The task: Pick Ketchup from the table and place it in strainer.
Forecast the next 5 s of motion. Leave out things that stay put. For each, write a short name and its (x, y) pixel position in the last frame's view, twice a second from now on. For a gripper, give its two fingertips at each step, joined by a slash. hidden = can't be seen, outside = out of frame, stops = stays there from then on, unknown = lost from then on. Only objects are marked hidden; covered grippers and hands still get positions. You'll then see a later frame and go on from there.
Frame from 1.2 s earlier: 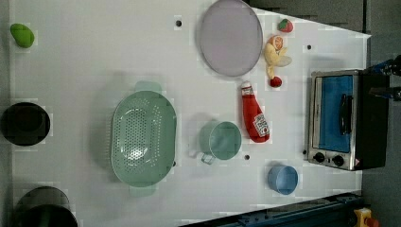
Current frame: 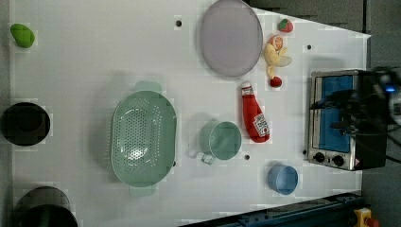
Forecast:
red ketchup bottle: (254, 114) (254, 114) (254, 114) (254, 114) (255, 113) (277, 112) (305, 113) (304, 118) (254, 124) (188, 135) (161, 140)
robot gripper: (310, 107)/(331, 125) (280, 117)/(299, 117) (271, 115)/(288, 116) (252, 120)/(269, 120) (247, 124)/(263, 124) (266, 126)/(283, 126) (292, 129)/(311, 130) (289, 136)/(310, 138) (238, 144)/(259, 148) (171, 154)/(193, 159) (149, 156)/(170, 158)

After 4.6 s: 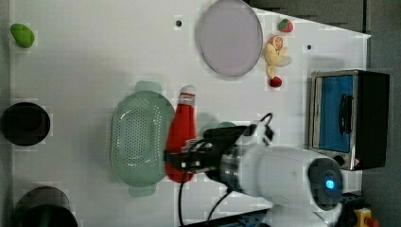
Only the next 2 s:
red ketchup bottle: (181, 137) (158, 140) (137, 144) stops
robot gripper: (164, 156)/(186, 161) (147, 155)/(167, 158) (133, 153)/(153, 154) (169, 133)/(193, 141) (235, 106)/(264, 126)

